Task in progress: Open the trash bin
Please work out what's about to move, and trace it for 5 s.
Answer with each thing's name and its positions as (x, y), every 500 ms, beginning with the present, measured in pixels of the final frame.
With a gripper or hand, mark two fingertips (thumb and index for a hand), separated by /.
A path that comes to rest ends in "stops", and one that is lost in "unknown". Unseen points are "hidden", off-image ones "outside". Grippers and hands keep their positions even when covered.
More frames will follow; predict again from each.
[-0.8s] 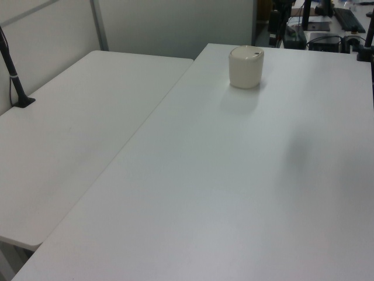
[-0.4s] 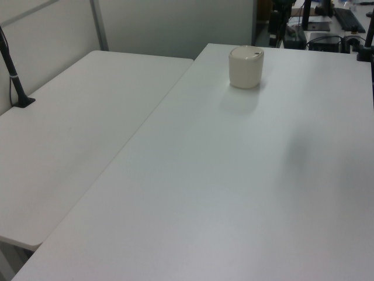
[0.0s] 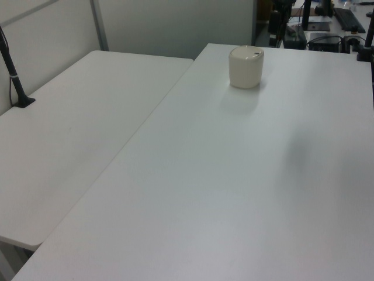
black five-fingered robot hand: (279, 36)/(272, 44) (280, 36)/(273, 44) (282, 31)/(276, 40) (279, 19)/(271, 27) (268, 19)/(258, 26) (264, 28)/(253, 35) (265, 36)/(254, 44) (265, 41)/(254, 52) (264, 40)/(253, 50) (269, 21)/(258, 28) (273, 19)/(262, 26)
gripper: (281, 36)/(273, 46) (281, 36)/(273, 46) (282, 33)/(278, 43) (273, 24)/(270, 30) (254, 27)/(254, 27) (253, 33)/(253, 34) (254, 44)/(253, 44) (254, 51)/(254, 51) (252, 51)/(252, 52) (256, 29)/(256, 29) (265, 23)/(263, 24)

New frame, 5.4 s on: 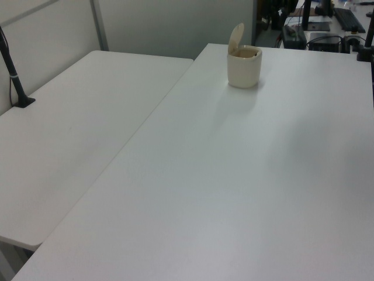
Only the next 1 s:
black five-fingered robot hand: (276, 21)/(264, 29) (276, 33)/(260, 42) (275, 37)/(263, 48)
gripper: (279, 26)/(265, 30) (278, 37)/(261, 43) (273, 40)/(263, 49)

